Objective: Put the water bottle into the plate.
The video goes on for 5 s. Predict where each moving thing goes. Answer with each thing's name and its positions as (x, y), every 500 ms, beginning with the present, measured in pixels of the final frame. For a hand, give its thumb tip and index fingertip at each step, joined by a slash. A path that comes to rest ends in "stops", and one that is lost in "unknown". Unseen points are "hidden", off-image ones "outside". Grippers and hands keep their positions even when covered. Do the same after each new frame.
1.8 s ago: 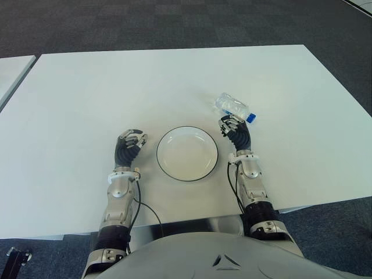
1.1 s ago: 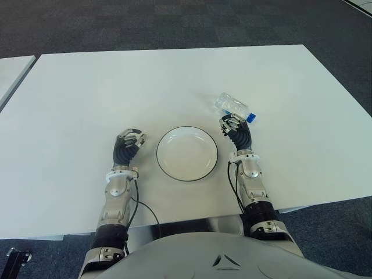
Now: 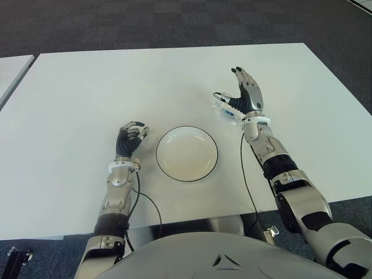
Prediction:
clear water bottle with blue cap: (234, 108) (234, 108) (234, 108) (234, 108) (235, 109) (235, 110) (236, 110) (237, 110) (235, 107) (227, 102) (216, 95)
left robot hand: (148, 128)/(144, 125) (148, 124)/(145, 121) (147, 123)/(144, 120) (146, 121)/(143, 119) (145, 121)/(141, 118) (143, 121)/(140, 118) stops
right robot hand: (214, 94)/(232, 70) (212, 84)/(229, 63) (217, 96)/(233, 79) (221, 106)/(237, 92) (222, 112)/(238, 97) (222, 117)/(240, 101) (224, 117)/(242, 103) (225, 116)/(244, 104) (222, 112)/(241, 102) (213, 110)/(232, 95) (200, 107)/(218, 85)

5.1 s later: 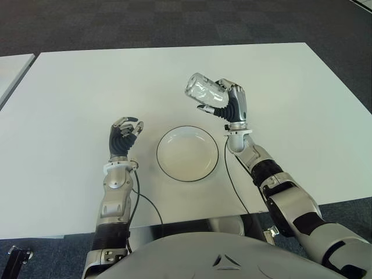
clear water bottle with blue cap: (213, 94) (196, 110) (188, 133) (189, 142) (189, 147) (189, 149) (191, 155) (188, 155) stops
right robot hand: (198, 107)/(216, 83) (184, 126)/(193, 96) (185, 149)/(182, 120) (189, 158)/(186, 129) (191, 163)/(183, 133) (187, 163)/(179, 129) (178, 156)/(175, 124) (177, 153)/(175, 121) (177, 153)/(176, 121) (188, 139)/(194, 109) (198, 125)/(213, 97)

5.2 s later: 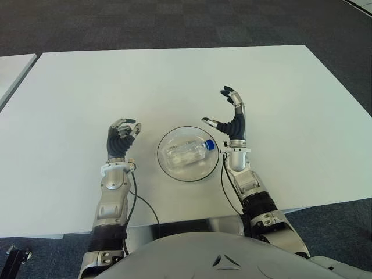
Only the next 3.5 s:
left robot hand: (139, 124)/(135, 121) (140, 123)/(136, 121) (141, 124)/(137, 122) (144, 127)/(140, 124) (147, 129)/(143, 127) stops
right robot hand: (202, 119)/(221, 92) (212, 116)/(228, 99) (216, 116)/(231, 106) (217, 119)/(231, 111) (219, 121)/(231, 114) (216, 123)/(227, 116) (216, 127)/(224, 119) (216, 128)/(224, 120)

